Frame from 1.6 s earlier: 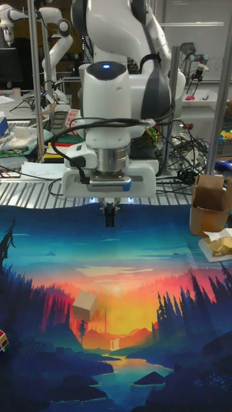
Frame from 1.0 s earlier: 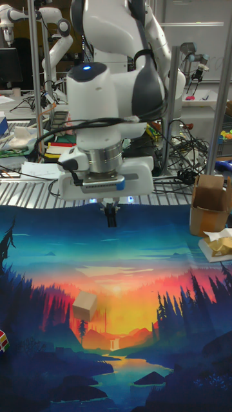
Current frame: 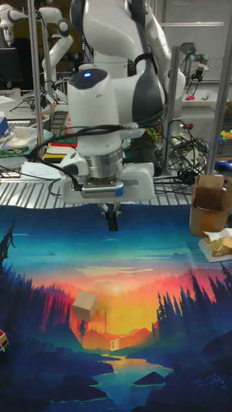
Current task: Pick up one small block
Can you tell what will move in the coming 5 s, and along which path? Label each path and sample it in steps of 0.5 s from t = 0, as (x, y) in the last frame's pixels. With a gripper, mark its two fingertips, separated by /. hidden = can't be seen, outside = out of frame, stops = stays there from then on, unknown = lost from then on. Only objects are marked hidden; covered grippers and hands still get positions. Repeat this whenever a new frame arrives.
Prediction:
robot gripper: (112, 230)/(116, 230) (108, 241)/(112, 241) (105, 250)/(109, 250) (100, 262)/(104, 263) (94, 275)/(99, 275) (92, 279)/(97, 280) (92, 279)/(97, 280) (93, 279)/(97, 280) (93, 285)/(98, 286) (94, 296)/(98, 297) (95, 308)/(99, 309)

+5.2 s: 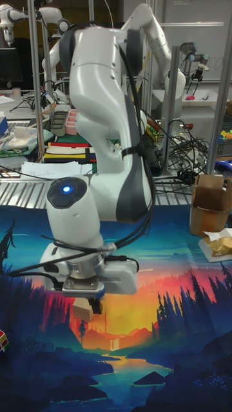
robot gripper: (95, 313)/(99, 313) (96, 319)/(100, 319) (96, 325)/(100, 325) (96, 327)/(100, 327) (96, 328)/(100, 329) (96, 329)/(100, 329) (96, 329)/(100, 329) (96, 330)/(100, 330) (96, 331)/(100, 331) (97, 328)/(101, 328) (98, 324)/(102, 324)

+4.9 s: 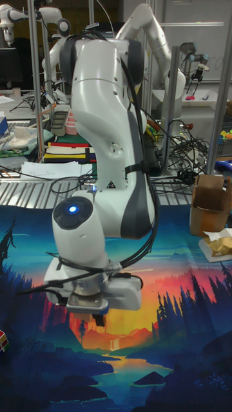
robot gripper: (99, 325)/(103, 326) (94, 318)/(98, 319) (90, 311)/(94, 312) (86, 304)/(90, 305) (85, 304)/(89, 304) (84, 304)/(90, 304) (83, 304)/(92, 304) (78, 304)/(96, 304) (72, 304)/(102, 305) (69, 304)/(106, 306) (68, 305)/(105, 307)

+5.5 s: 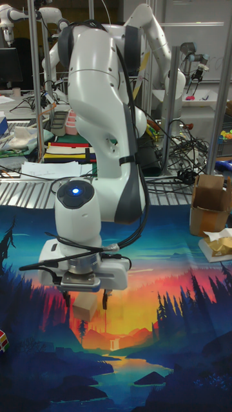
robot gripper: (68, 306)/(105, 309) (68, 307)/(105, 309) (69, 307)/(105, 309) (69, 307)/(105, 310) (69, 307)/(105, 310) (69, 307)/(105, 309) (69, 305)/(104, 307) (69, 305)/(105, 306) (70, 304)/(105, 306) (72, 304)/(105, 306) (74, 304)/(102, 306)

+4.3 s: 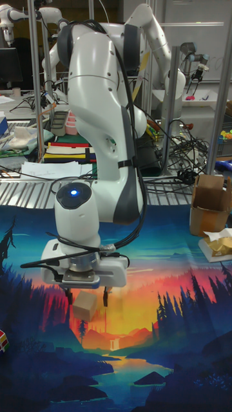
small wooden block: (85, 306) (86, 306) (87, 306) (90, 302) (95, 291) (99, 280) (111, 268) (114, 266) (118, 264) (122, 261) (122, 261)
robot gripper: (71, 304)/(106, 306) (73, 304)/(103, 306) (76, 304)/(100, 306) (79, 299)/(101, 301) (84, 288)/(105, 290) (89, 276)/(110, 279) (100, 264)/(123, 268) (103, 262)/(126, 266) (107, 259)/(130, 264) (111, 256)/(134, 261) (111, 256)/(134, 261)

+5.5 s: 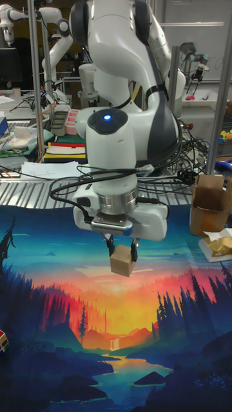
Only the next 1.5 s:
small wooden block: (123, 261) (121, 268) (119, 275) (117, 280)
robot gripper: (112, 256)/(134, 261) (109, 256)/(137, 261) (107, 255)/(140, 261) (105, 255)/(142, 262)

